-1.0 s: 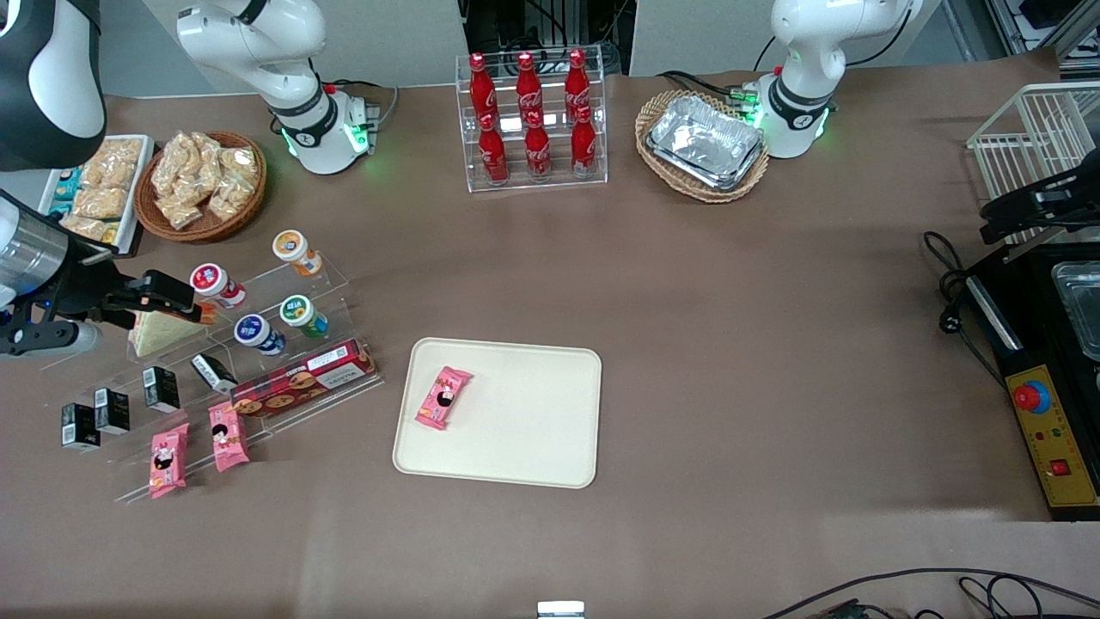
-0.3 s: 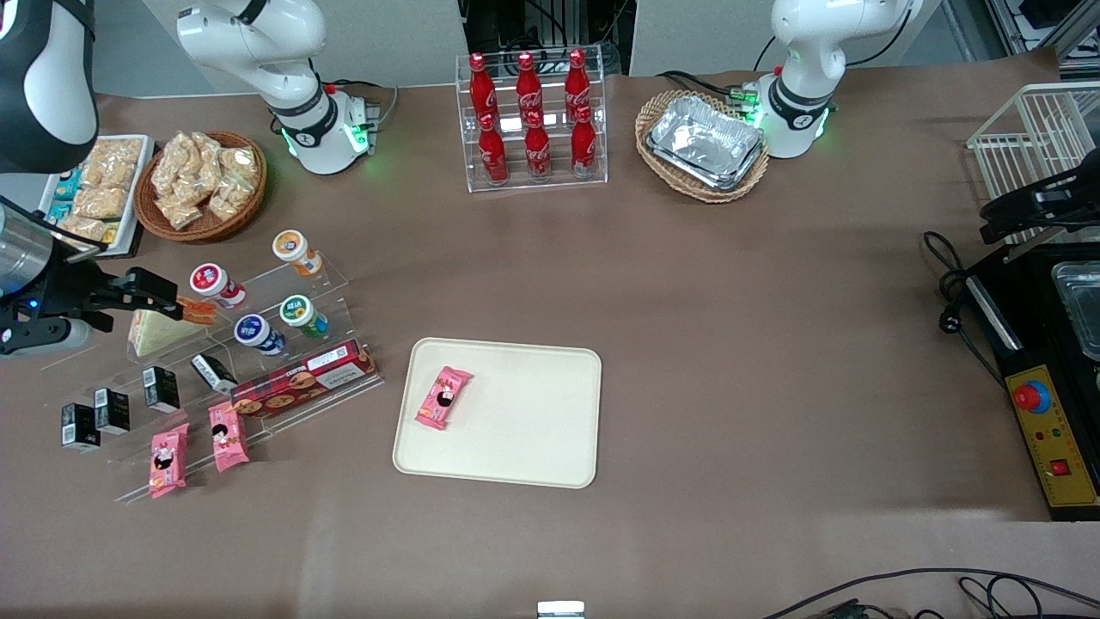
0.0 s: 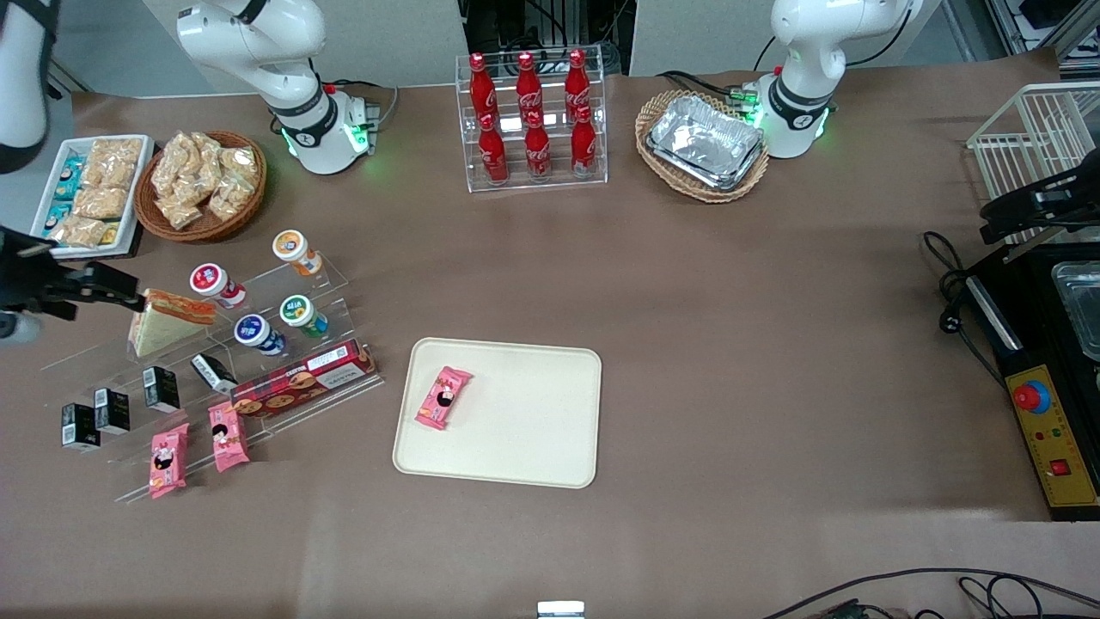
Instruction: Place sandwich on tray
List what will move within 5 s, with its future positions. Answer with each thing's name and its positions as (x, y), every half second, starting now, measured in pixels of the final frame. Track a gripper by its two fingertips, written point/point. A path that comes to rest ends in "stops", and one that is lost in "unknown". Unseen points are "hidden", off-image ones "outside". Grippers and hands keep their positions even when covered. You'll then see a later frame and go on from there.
wrapped triangular sandwich: (168, 320) (168, 320) (168, 320) (168, 320) (168, 320) (168, 320) (168, 320) (168, 320) (163, 321) (156, 323) (116, 321)
gripper: (84, 313)/(146, 306) (69, 254)/(122, 272) (74, 226)/(123, 258) (12, 217)/(44, 260) (39, 268)/(55, 315) (66, 288)/(75, 334) (104, 308)/(111, 351) (138, 311)/(145, 352) (155, 302)/(161, 339) (161, 314)/(165, 331) (105, 317)/(107, 327)

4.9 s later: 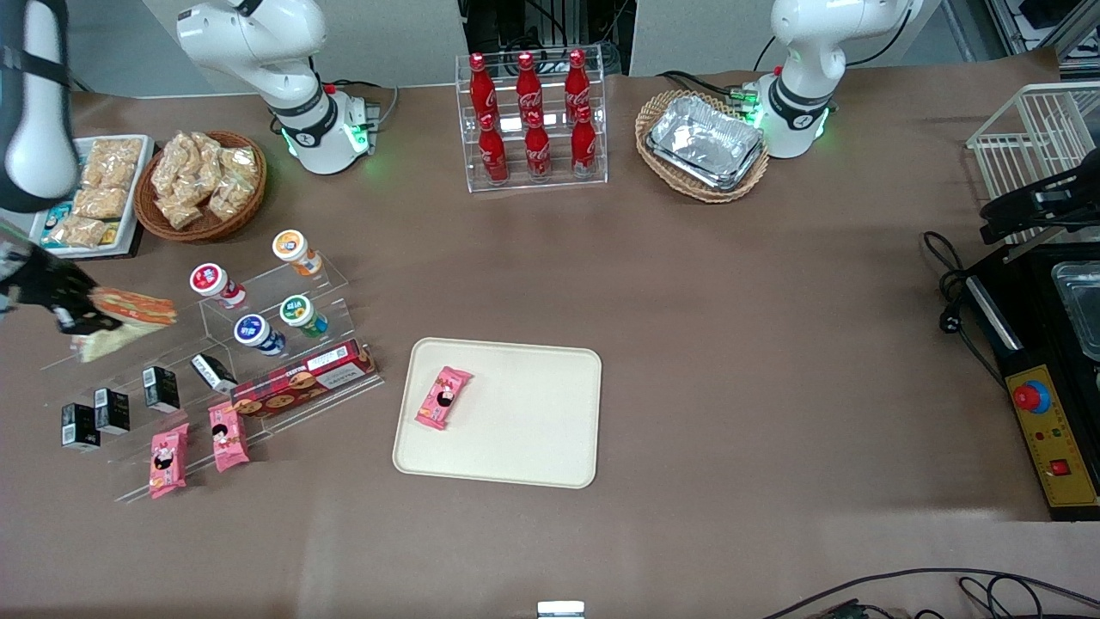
wrapped triangular sandwich: (124, 322) (141, 339) (268, 382) (382, 416) (459, 433) (487, 434) stops
gripper: (116, 318)/(118, 328) (105, 328)/(106, 338) (248, 381)/(249, 393) (385, 421)/(385, 432) (469, 435)/(469, 445) (495, 432)/(495, 442) (492, 422)/(491, 460) (486, 427)/(483, 474) (430, 409)/(429, 463) (321, 366)/(340, 417) (200, 338)/(247, 367)

